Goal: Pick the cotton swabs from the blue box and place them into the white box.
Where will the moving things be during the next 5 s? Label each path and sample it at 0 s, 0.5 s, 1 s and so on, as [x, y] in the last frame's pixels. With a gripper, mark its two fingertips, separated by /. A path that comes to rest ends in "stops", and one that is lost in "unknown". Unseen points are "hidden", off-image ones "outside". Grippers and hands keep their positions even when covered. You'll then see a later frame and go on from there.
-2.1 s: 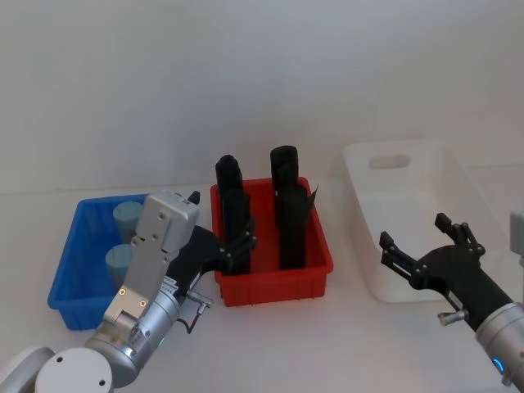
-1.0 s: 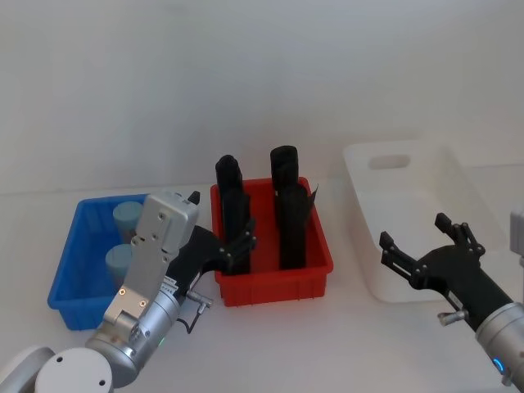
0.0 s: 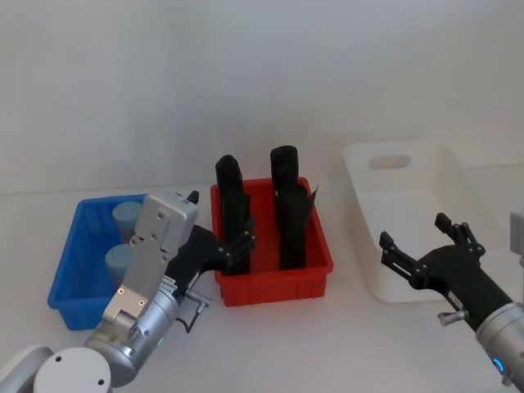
cotton swab jar with light blue lid: [124, 269] hidden hidden [124, 269] [124, 269] [124, 269] [124, 269] [125, 268] [127, 266] [129, 256] [137, 226]
robot's left gripper: [195, 198]/[248, 223] [170, 193]/[223, 215] [136, 194]/[187, 211] [113, 202]/[161, 216] [105, 215]/[152, 227] [100, 232]/[146, 242] [94, 245]/[140, 253] [98, 252]/[142, 259] [110, 252]/[140, 257] [111, 238]/[142, 245] [117, 200]/[148, 209]

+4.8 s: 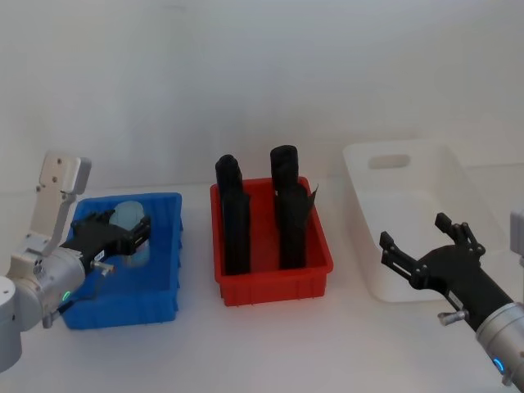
cotton swab jar with light blue lid: [131, 238] [147, 209] [185, 195] [219, 198] [252, 201] [281, 203] stops
robot's left gripper: [113, 215]/[144, 223] [128, 184]/[160, 196] [167, 169]/[196, 184] [225, 167]/[251, 187] [258, 169]/[283, 190] [269, 170]/[293, 191] stops
robot's right gripper: [383, 237]/[437, 218] [383, 237]/[437, 218] [383, 237]/[437, 218] [383, 237]/[437, 218] [383, 237]/[437, 218] [362, 247]/[413, 222] [312, 265]/[358, 228] [277, 265]/[320, 222] [268, 251]/[311, 209] [265, 238]/[310, 199] [269, 224]/[299, 199]

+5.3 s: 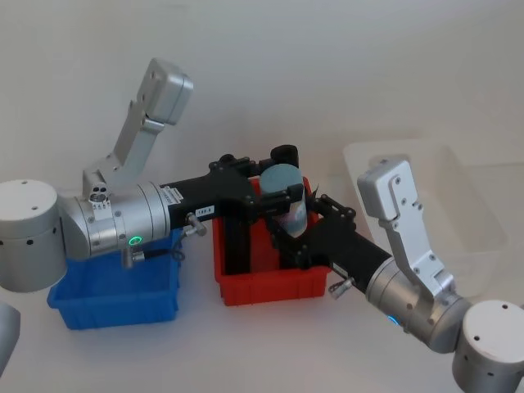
cotton swab jar with light blue lid: [285, 201] [289, 199] [344, 192] [398, 186] [419, 187] [411, 213] [402, 252] [404, 259] stops
robot's left gripper: [272, 169]/[297, 192] [266, 165]/[302, 198] [266, 165]/[302, 198] [266, 165]/[302, 198] [266, 165]/[302, 198] [266, 165]/[302, 198] [266, 165]/[302, 198] [266, 165]/[302, 198] [266, 165]/[302, 198] [261, 169]/[298, 202] [245, 178]/[286, 210]
robot's right gripper: [269, 220]/[297, 198] [273, 218]/[302, 197] [312, 211]/[342, 192] [381, 202]/[413, 187] [411, 199]/[441, 188] [394, 211]/[422, 200] [377, 223]/[416, 207] [375, 214]/[417, 195] [379, 198]/[423, 178] [380, 202]/[426, 183] [382, 217]/[431, 197]

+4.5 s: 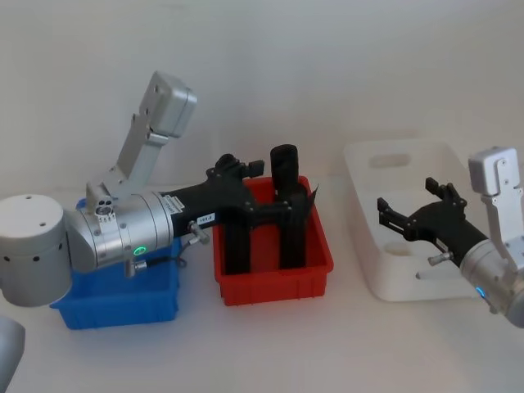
robot's left gripper: [261, 169]/[298, 202] [245, 178]/[286, 210] [227, 185]/[273, 216] [209, 193]/[259, 221] [196, 199]/[250, 224] stops
robot's right gripper: [380, 202]/[426, 183] [382, 217]/[431, 197] [383, 232]/[435, 213] [383, 238]/[436, 219] [383, 237]/[437, 218] [383, 237]/[436, 218] [371, 234]/[422, 214] [341, 222]/[387, 200] [302, 210]/[343, 186] [271, 203]/[308, 178] [259, 207]/[293, 182]

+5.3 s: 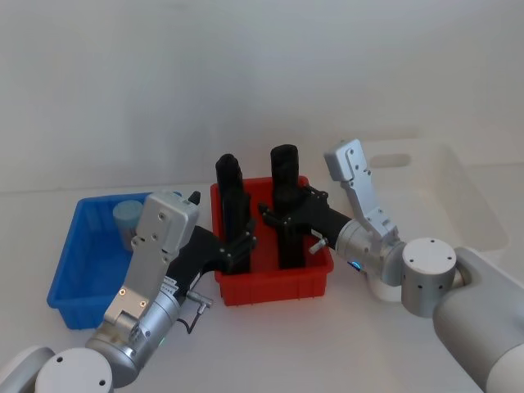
cotton swab jar with light blue lid: hidden hidden hidden [404, 259] [404, 259] [404, 259] [398, 260] [393, 260] stops
black roll of garbage bags: [290, 226] [296, 200] [301, 174] [324, 152] [368, 147] [407, 155] [422, 206] [420, 237] [427, 238] stops
robot's right gripper: [259, 206]/[285, 187] [261, 196]/[279, 183] [266, 155]/[287, 142] [295, 120]/[318, 107] [351, 111]/[377, 100] [391, 119]/[417, 110] [406, 131]/[443, 120] [405, 135]/[455, 120] stops

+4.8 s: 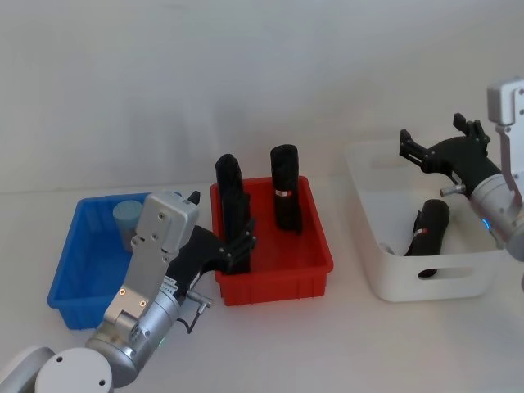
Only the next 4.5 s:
robot's right gripper: [403, 135]/[454, 119] [403, 135]/[454, 119] [403, 135]/[454, 119] [403, 135]/[454, 119] [403, 135]/[454, 119] [403, 135]/[454, 119] [403, 139]/[454, 123] [400, 167]/[451, 151] [394, 196]/[446, 179] [386, 227]/[439, 208]

